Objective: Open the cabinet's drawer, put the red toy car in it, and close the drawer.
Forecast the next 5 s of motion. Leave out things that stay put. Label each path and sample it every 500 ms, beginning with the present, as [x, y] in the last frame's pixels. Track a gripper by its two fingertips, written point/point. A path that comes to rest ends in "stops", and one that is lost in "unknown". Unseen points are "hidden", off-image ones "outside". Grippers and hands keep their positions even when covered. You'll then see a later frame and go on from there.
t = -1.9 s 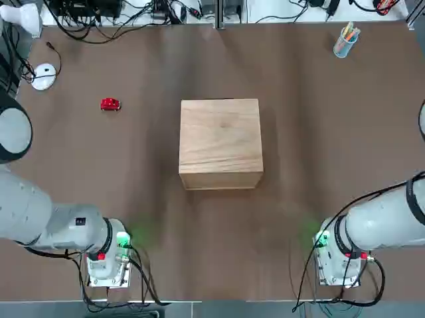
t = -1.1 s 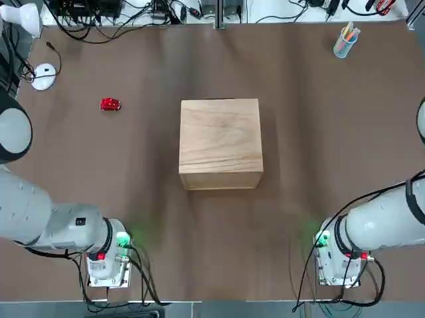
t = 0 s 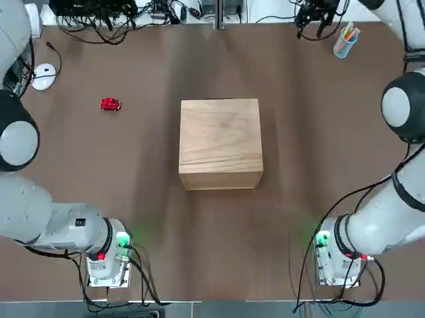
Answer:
left gripper: [110, 29]/[134, 27] [145, 49]/[167, 44] [167, 77]/[181, 77] [183, 102]/[185, 102] stops
right gripper: [298, 37]/[318, 36] [260, 50]/[276, 54] [247, 56]/[260, 61] [240, 68]/[248, 76] [234, 74]/[238, 89] [234, 79]/[238, 93] [230, 84]/[237, 96] [227, 89]/[236, 100] [224, 93]/[235, 102] [224, 95]/[232, 102] [224, 98]/[229, 102]

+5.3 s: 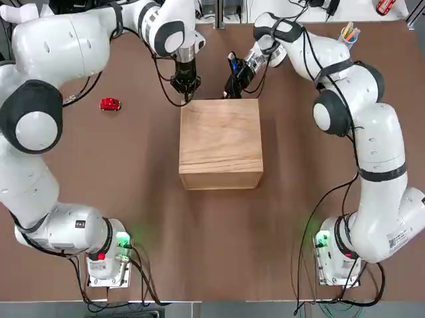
wooden cabinet drawer: [220, 134] [220, 134] [220, 134] [220, 134] [220, 132] [220, 127] [220, 120] [219, 115] [219, 113] [219, 111] [219, 109]
right gripper: [224, 100]/[228, 103] [224, 100]/[228, 102] [224, 99]/[228, 102] [224, 99]/[228, 102] [223, 98]/[227, 100] [222, 91]/[226, 94] [222, 85]/[226, 87] [222, 80]/[225, 82] [222, 77]/[225, 80] [222, 75]/[226, 78] [222, 73]/[226, 75]

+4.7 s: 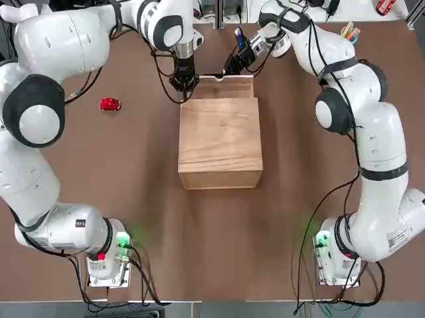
red toy car: [110, 105] [110, 105] [110, 105] [110, 105] [110, 105] [110, 105] [110, 105] [110, 105] [116, 92] [126, 72] [154, 75]
wooden cabinet drawer: [219, 111] [219, 108] [219, 104] stops
left gripper: [184, 101]/[186, 101] [184, 101]/[186, 101] [184, 100]/[186, 100] [172, 86]/[176, 85] [129, 70]/[142, 64] [108, 74]/[123, 64] [107, 90]/[118, 78] [107, 106]/[114, 92] [112, 99]/[117, 86] [122, 76]/[127, 66] [149, 79]/[155, 70]
right gripper: [222, 74]/[226, 77] [222, 71]/[226, 74] [217, 57]/[221, 70] [216, 45]/[223, 62] [238, 39]/[247, 51] [265, 32]/[276, 42] [292, 26]/[305, 33] [319, 19]/[334, 24] outside outside outside

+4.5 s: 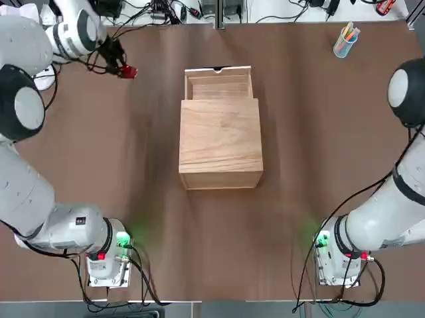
red toy car: [126, 72] [154, 75] [183, 79] [207, 83] [210, 90] stops
left gripper: [122, 76]/[127, 66] [149, 79]/[155, 70] [177, 83]/[182, 74] [201, 87]/[206, 79] [205, 92]/[209, 84] [203, 89]/[207, 80] [192, 76]/[195, 69] [167, 58]/[172, 57] [132, 43]/[142, 48] [94, 31]/[109, 36] outside
right gripper: outside outside outside outside outside outside outside outside outside [295, 27]/[313, 27] [255, 42]/[271, 47]

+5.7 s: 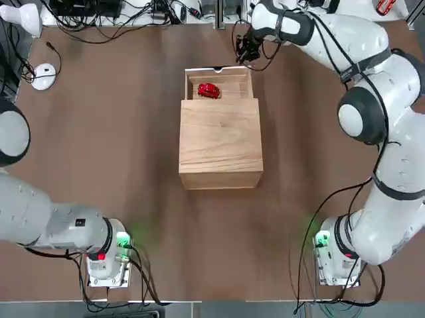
wooden cabinet drawer: [218, 102] [219, 102] [219, 103] [220, 108] [220, 116] [220, 126] [220, 133] stops
right gripper: [238, 62]/[242, 64] [236, 64]/[239, 65] [237, 66]/[240, 67] [238, 72]/[241, 72] [237, 81]/[241, 81] [238, 91]/[241, 91] [237, 98]/[242, 98] [241, 79]/[250, 82] [271, 39]/[287, 46] [311, 19]/[330, 19] outside

